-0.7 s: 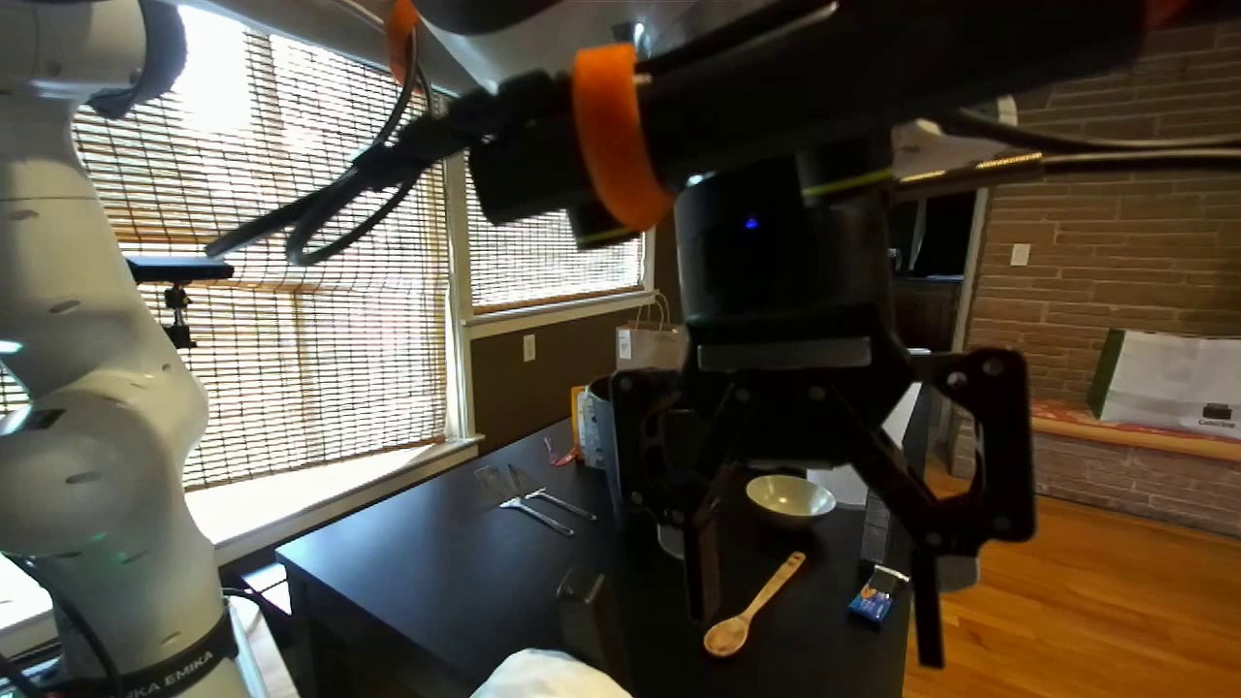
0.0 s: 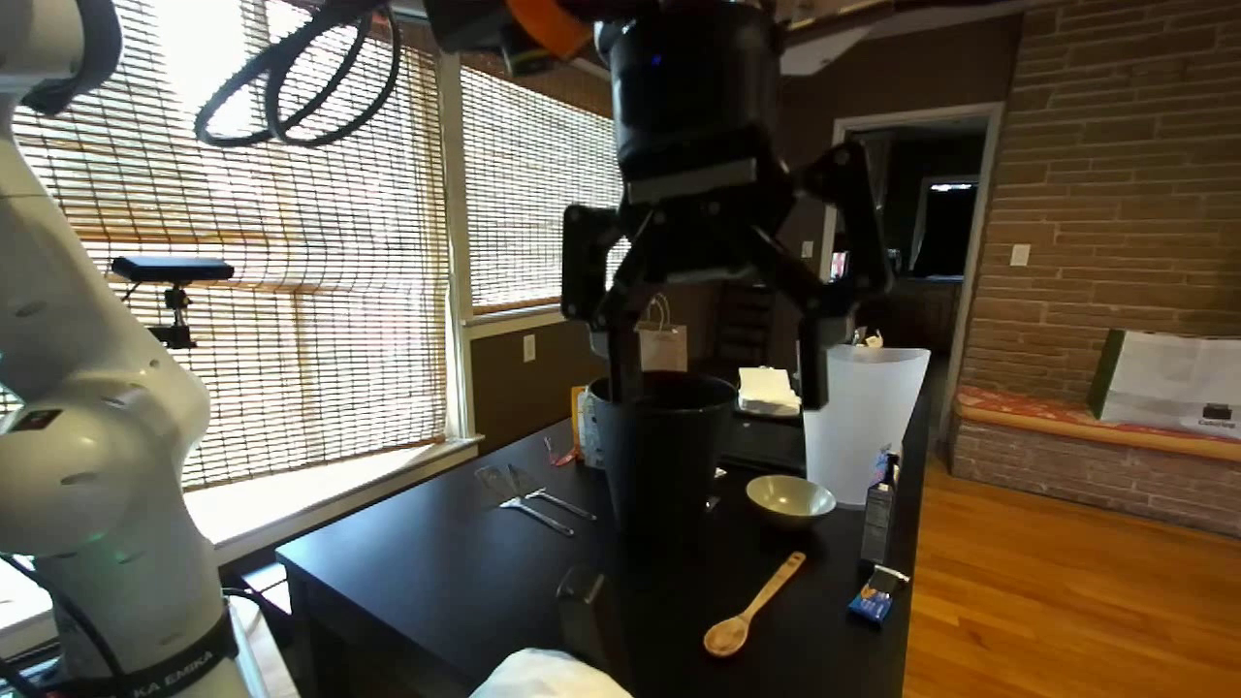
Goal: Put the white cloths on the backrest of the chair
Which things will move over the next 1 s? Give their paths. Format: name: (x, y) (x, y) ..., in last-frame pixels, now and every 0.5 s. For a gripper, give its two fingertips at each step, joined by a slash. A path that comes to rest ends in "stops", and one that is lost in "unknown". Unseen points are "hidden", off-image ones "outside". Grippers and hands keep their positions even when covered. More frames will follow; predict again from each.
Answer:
gripper: (814, 406)/(637, 403) (786, 268)/(624, 308) (736, 236)/(590, 282)

